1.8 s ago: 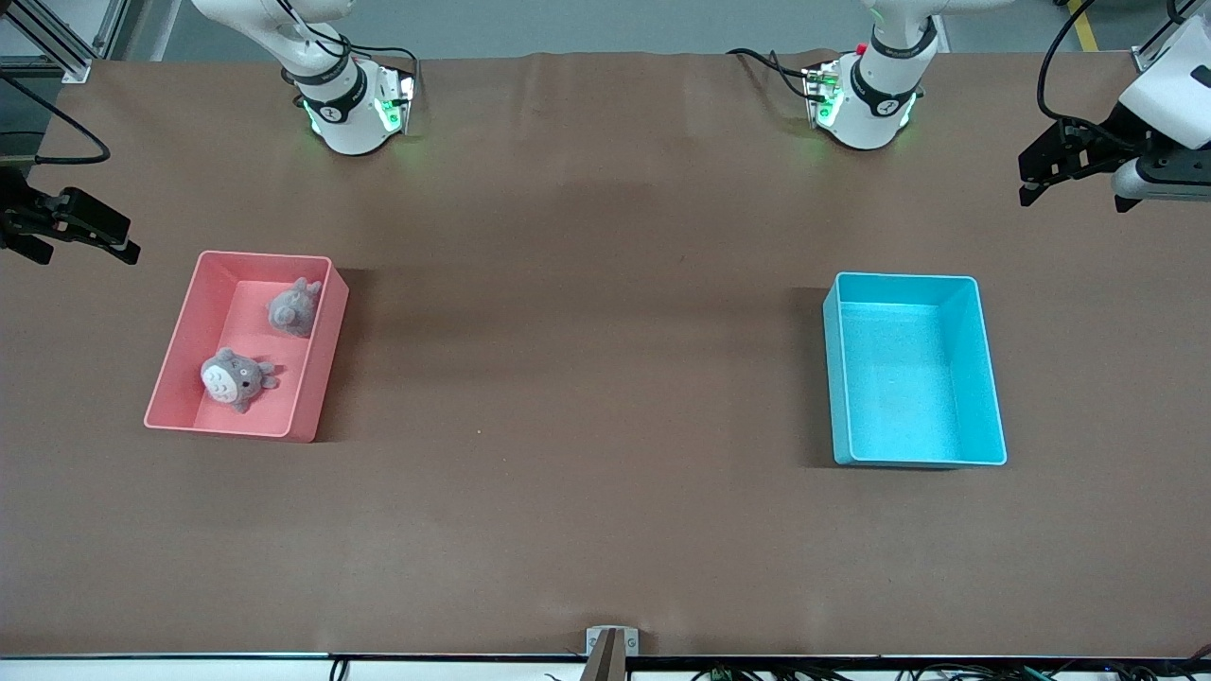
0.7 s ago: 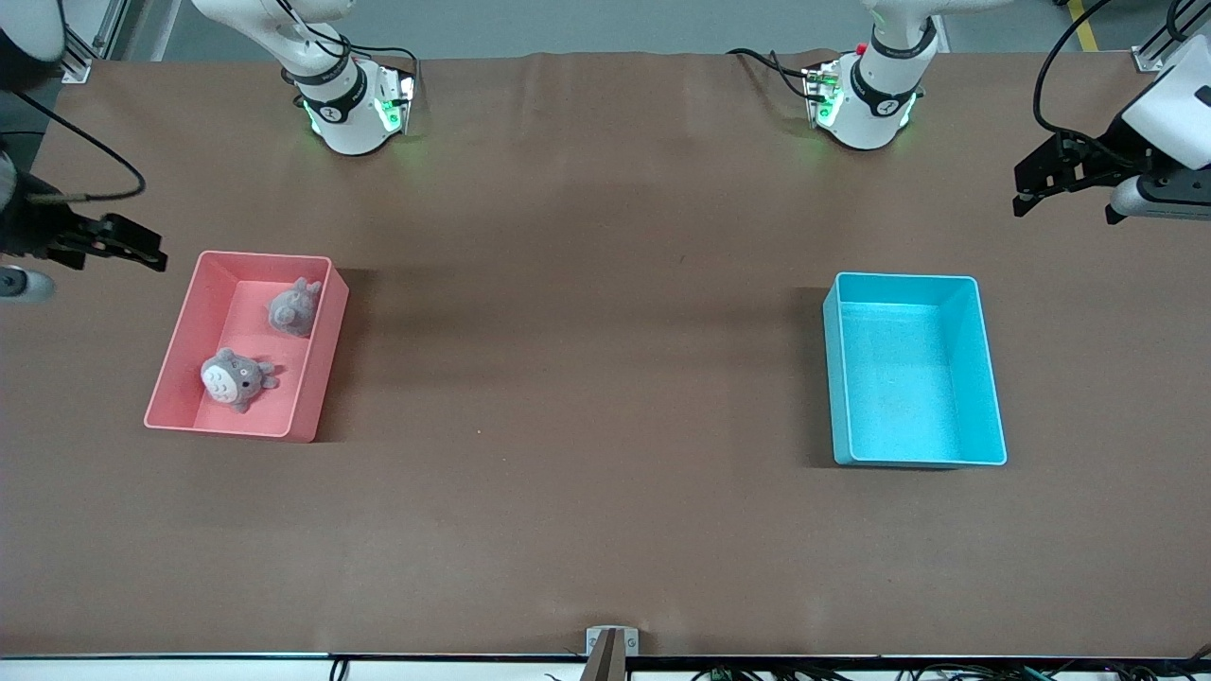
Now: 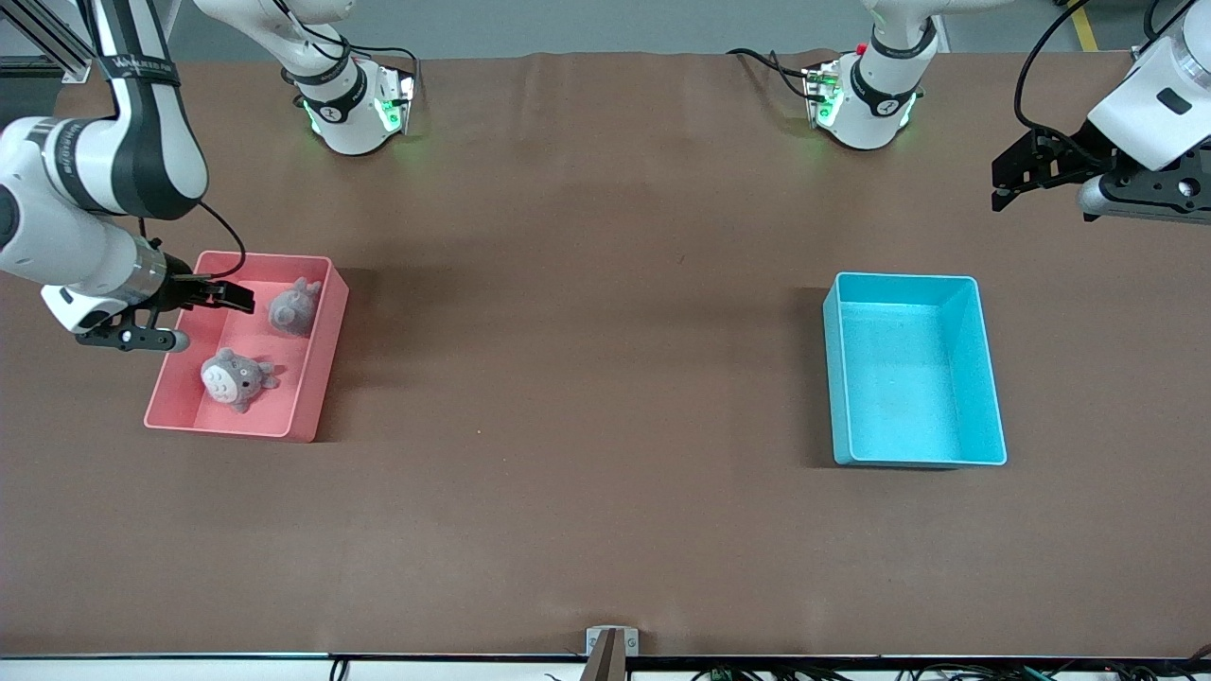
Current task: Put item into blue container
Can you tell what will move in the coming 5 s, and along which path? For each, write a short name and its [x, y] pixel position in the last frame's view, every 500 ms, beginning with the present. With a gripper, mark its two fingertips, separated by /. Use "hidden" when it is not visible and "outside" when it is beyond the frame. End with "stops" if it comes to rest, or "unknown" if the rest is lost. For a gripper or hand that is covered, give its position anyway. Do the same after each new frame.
small gray plush toy: [293, 306] [293, 306] [293, 306] [293, 306] [295, 306] [297, 305] [296, 305] [276, 308] [379, 313] [513, 319] [595, 324]
robot's left gripper: [996, 206]/[1081, 215] [997, 206]/[1081, 215] [1003, 205]/[1088, 213] [996, 214]/[1079, 223] [996, 214]/[1079, 223] [998, 213]/[1082, 222] [993, 227]/[1075, 236] [1005, 235]/[1088, 243] [960, 306]/[1035, 316] [906, 352]/[975, 365] [886, 378]/[950, 391]
robot's right gripper: [193, 304]/[249, 307] [223, 316]/[274, 318] [239, 319]/[287, 320] [249, 316]/[296, 318] [273, 316]/[316, 315] [279, 314]/[317, 313] [293, 316]/[305, 315] [273, 321]/[282, 319] [262, 333]/[273, 331] [484, 324]/[496, 324] [612, 331]/[622, 332]

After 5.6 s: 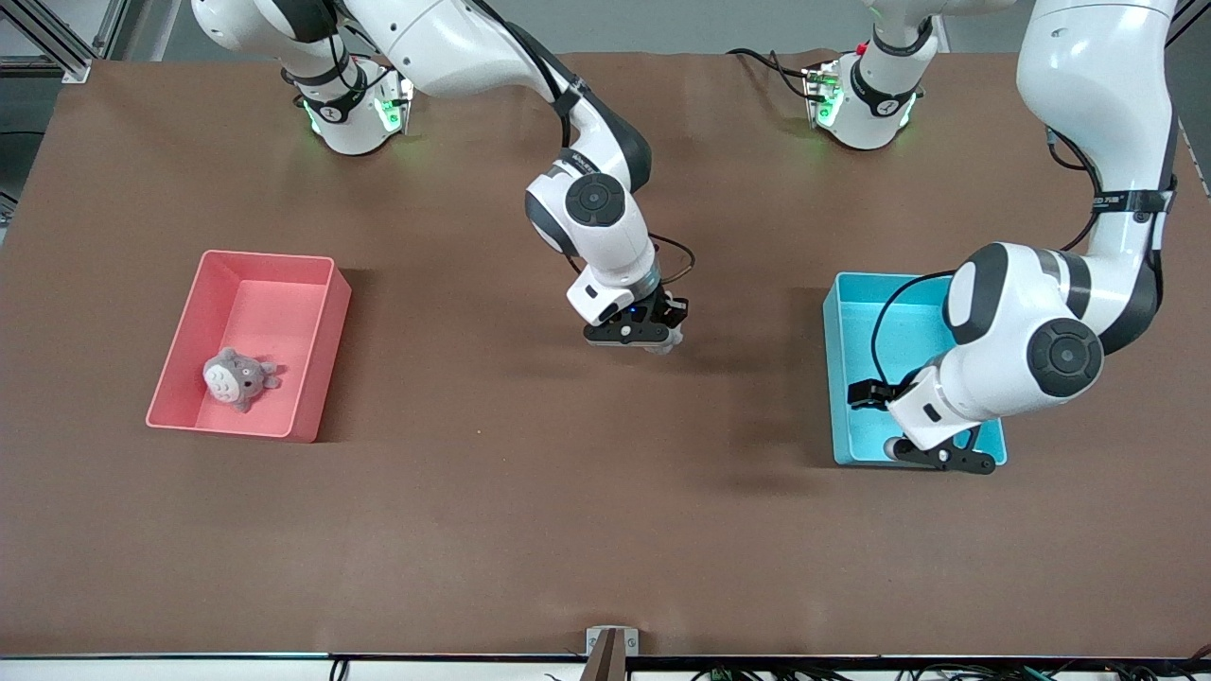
small gray plush toy: [660, 327] [666, 336] [669, 342] [668, 344] [666, 347] [660, 344] [657, 342] hidden [773, 355] [916, 370] [918, 382]
robot's left gripper: [855, 404]/[912, 414] [784, 398]/[840, 398] [736, 390]/[788, 381] [714, 387]/[763, 369] [652, 386]/[692, 358] [642, 364]/[676, 333] [655, 357]/[676, 341] [673, 353]/[685, 344] [783, 373]/[791, 368] [926, 392]/[936, 388] [931, 400]/[971, 384]
robot's right gripper: [652, 332]/[663, 332] [659, 342]/[673, 342] [638, 334]/[682, 334] [530, 289]/[591, 290] [324, 294]/[393, 288] [172, 322]/[240, 316] [153, 357]/[215, 352] [188, 372]/[243, 367] [195, 372]/[248, 367] [198, 373]/[249, 369] [205, 375]/[253, 371]

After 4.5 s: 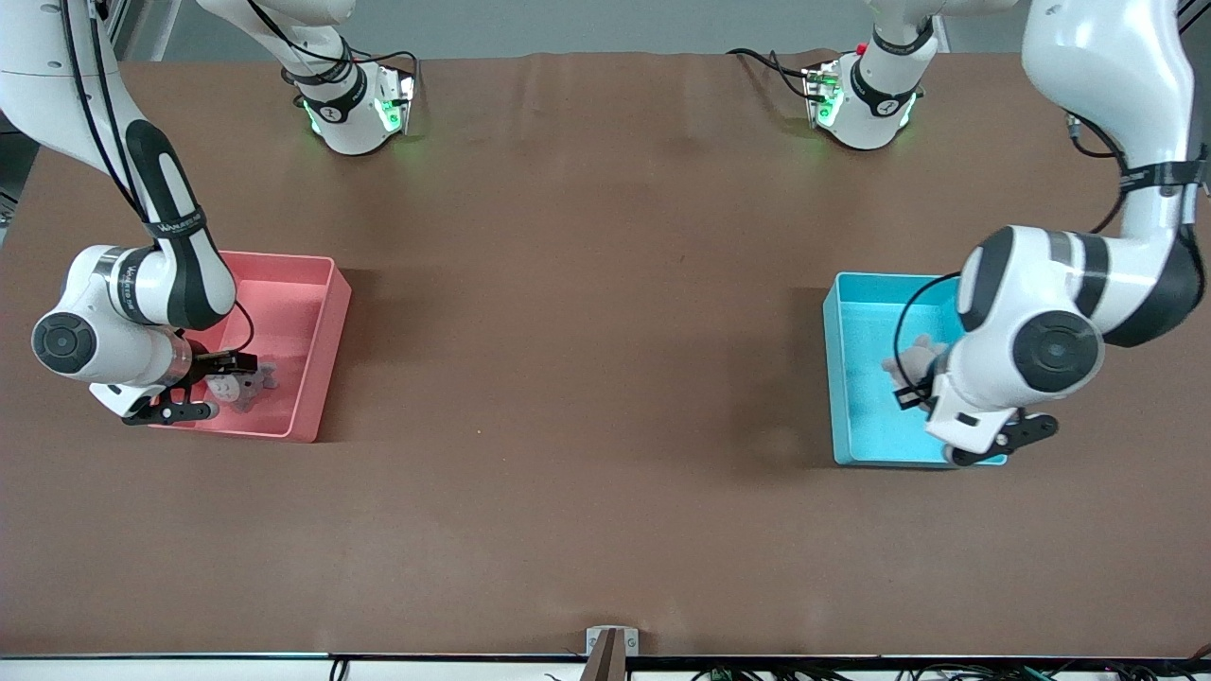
gray and white plush toy: [237, 378] [233, 376] [227, 380] [220, 383] [342, 363] [500, 337] [649, 319] [666, 331] [673, 338] stops
robot's left gripper: [918, 392]/[929, 388] [933, 399]/[970, 384] [944, 420]/[1002, 395] [960, 415]/[1023, 389] [908, 398]/[974, 378] [854, 385]/[920, 372] [819, 381]/[882, 364] [798, 377]/[858, 358] [755, 360]/[812, 339] [736, 359]/[788, 340] [669, 351]/[712, 329]
robot's right gripper: [197, 372]/[248, 368] [204, 375]/[254, 371] [219, 376]/[243, 373] [219, 375]/[237, 372] [245, 366]/[266, 363] [501, 329]/[520, 330] [652, 311]/[669, 313] [666, 328]/[682, 328] [659, 330]/[693, 330] [604, 277]/[660, 280] [416, 218]/[484, 216]

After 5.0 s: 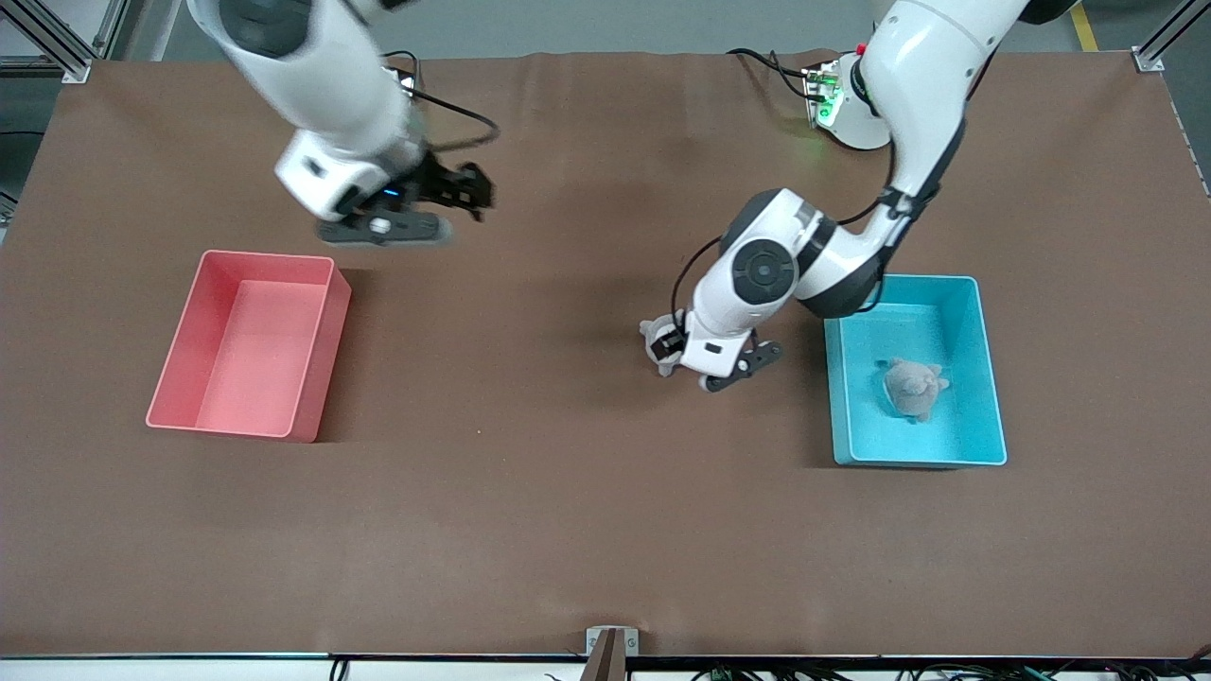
small gray plush toy: [914, 388] [914, 388] [914, 388] [914, 388] [914, 388] [909, 389] [903, 390] [898, 390] stops
gray and white plush toy: [672, 342] [672, 344] [675, 343] [743, 351] [904, 371] [941, 376] [948, 375] [940, 370] [932, 365] stops
robot's left gripper: [664, 350]/[707, 328] [654, 349]/[693, 328] [662, 344]/[681, 334] [713, 356]/[726, 349] [912, 379]/[929, 373] [960, 366]/[981, 360] [954, 378]/[1011, 362] [1024, 401]/[1094, 391] [1098, 348]/[1187, 341] [1039, 259]/[1129, 258] [1041, 228]/[1129, 224]
robot's right gripper: [403, 215]/[472, 212] [243, 217]/[310, 209] [117, 240]/[186, 233] [29, 268]/[114, 263] outside/[86, 273] stops

